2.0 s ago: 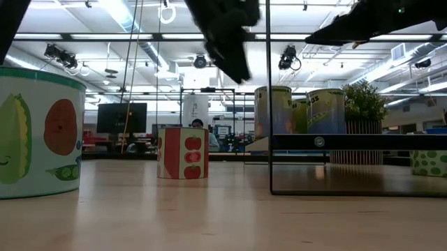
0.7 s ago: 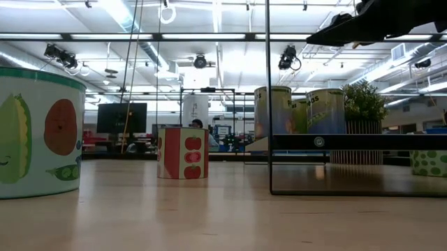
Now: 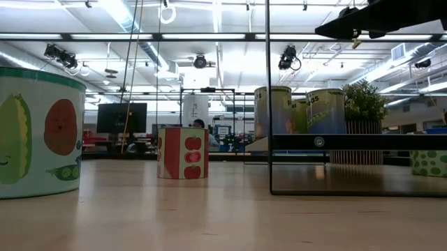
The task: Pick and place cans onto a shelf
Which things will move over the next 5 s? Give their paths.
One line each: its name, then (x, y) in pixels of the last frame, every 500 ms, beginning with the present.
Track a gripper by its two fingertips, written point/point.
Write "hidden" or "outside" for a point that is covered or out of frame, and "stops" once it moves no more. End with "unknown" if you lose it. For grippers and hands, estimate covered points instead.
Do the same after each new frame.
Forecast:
large white mixed vegetables can: (27, 132) (27, 132) (27, 132) (27, 132) (27, 132) (37, 132) (50, 133) (53, 133) (75, 131) (109, 135) (127, 135)
robot's left gripper: outside outside outside outside outside (14, 133)/(49, 148) (45, 152)/(81, 175) (45, 156)/(67, 181) (68, 155)/(80, 173) (96, 154)/(107, 168) (140, 90)/(167, 80)
robot's right gripper: (336, 24)/(315, 32) (337, 24)/(315, 32) (336, 16)/(313, 27) (333, 8)/(311, 22) (337, 6)/(311, 20) (336, 11)/(311, 22) (337, 15)/(312, 25) (339, 16)/(315, 27) (340, 17)/(317, 27) (338, 24)/(315, 36) (343, 20)/(317, 35)

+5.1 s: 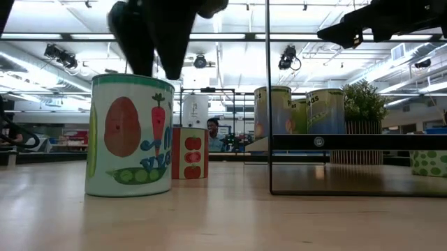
robot's left gripper: (146, 89)/(174, 81) (175, 111)/(199, 113) (176, 126)/(200, 127) (176, 128)/(195, 125) (165, 116)/(189, 99) (176, 118)/(195, 105) (181, 117)/(200, 108) (155, 119)/(160, 121) (161, 108)/(169, 105) (182, 108)/(212, 102) (178, 134)/(212, 132)

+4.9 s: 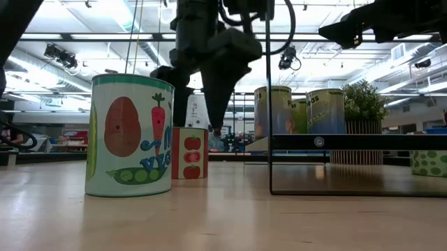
small red apple can: (182, 153) (183, 153) (193, 131) (241, 108) (266, 106) (271, 116) (274, 121) (275, 121) (280, 121) (285, 121) (286, 121)
robot's left gripper: (181, 132)/(217, 128) (172, 149)/(198, 153) (181, 135)/(198, 135) (241, 106)/(271, 91) (250, 114)/(278, 104) (263, 121)/(292, 110) (262, 121)/(293, 109) (249, 88)/(274, 80) (229, 106)/(251, 111) (228, 95)/(244, 103) (217, 82)/(210, 91)
robot's right gripper: (349, 16)/(318, 32) (349, 16)/(318, 32) (345, 17)/(318, 32) (346, 16)/(321, 31) (347, 14)/(321, 29) (345, 15)/(319, 30) (347, 14)/(320, 30) (347, 16)/(320, 31) (347, 15)/(320, 30) (346, 15)/(320, 31) (327, 40)/(321, 55)

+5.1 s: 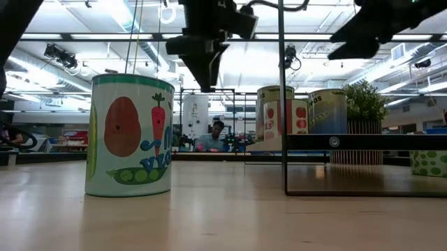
small green-dotted can: (431, 153) (431, 153) (431, 153) (431, 153) (431, 153) (431, 153) (421, 142) (376, 100) (361, 116) (352, 122) (348, 123)
robot's left gripper: (214, 85)/(207, 92) (201, 87)/(197, 92) (191, 66)/(190, 67) (179, 60)/(178, 58) (175, 58)/(173, 53) (173, 59)/(172, 51) (174, 59)/(173, 51) (177, 52)/(176, 42) (178, 51)/(177, 41) (185, 71)/(184, 64) (217, 95)/(220, 90)
robot's right gripper: (329, 41)/(327, 57) (361, 66)/(360, 77) (402, 89)/(400, 98) (426, 124)/(416, 127) (436, 132)/(418, 134) outside/(432, 148) outside/(431, 145) (385, 99)/(374, 109) (362, 114)/(359, 119) (369, 96)/(366, 106) (387, 102)/(378, 107)

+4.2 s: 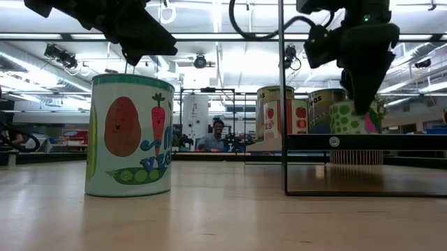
small green-dotted can: (355, 122) (351, 123) (346, 123) stops
yellow-green pears can: (304, 120) (304, 120) (304, 120) (304, 120) (304, 120) (304, 120) (284, 120) (271, 121) stops
robot's left gripper: (177, 51)/(176, 42) (196, 87)/(197, 82) (227, 105)/(231, 100) (263, 121)/(269, 118) (254, 132)/(261, 131) (248, 131)/(255, 130) (251, 122)/(258, 120) (255, 122)/(261, 120) (258, 112)/(265, 110) (250, 94)/(255, 91) (252, 93)/(255, 88)
robot's right gripper: (360, 115)/(357, 121) (392, 101)/(382, 108) (383, 109)/(376, 115) (369, 114)/(366, 118) (387, 108)/(381, 108) (365, 114)/(369, 113) (342, 113)/(349, 113) (357, 115)/(362, 115) (351, 111)/(355, 113) (427, 95)/(410, 109) outside/(425, 120)

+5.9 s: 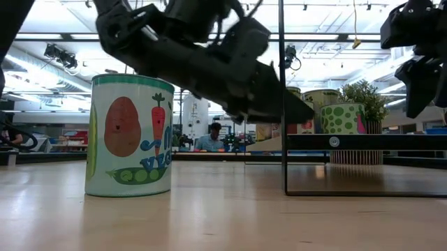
small green-dotted can: (343, 123) (343, 123) (343, 123) (343, 123) (337, 124) (331, 124) stops
robot's left gripper: (306, 118)/(312, 113) (307, 123)/(315, 121) (303, 124)/(311, 122) (309, 109)/(315, 105) (303, 111)/(310, 108) (297, 114)/(304, 113) (295, 124)/(301, 123) (287, 136)/(292, 137) (287, 136)/(292, 137) (287, 137)/(292, 138) (261, 121)/(264, 119)
robot's right gripper: (440, 107)/(410, 116) (446, 107)/(417, 118) outside/(428, 119) (433, 84)/(395, 101) (390, 94)/(360, 109) (371, 121)/(347, 126) (404, 119)/(371, 129) outside/(432, 139) outside outside outside/(444, 137)

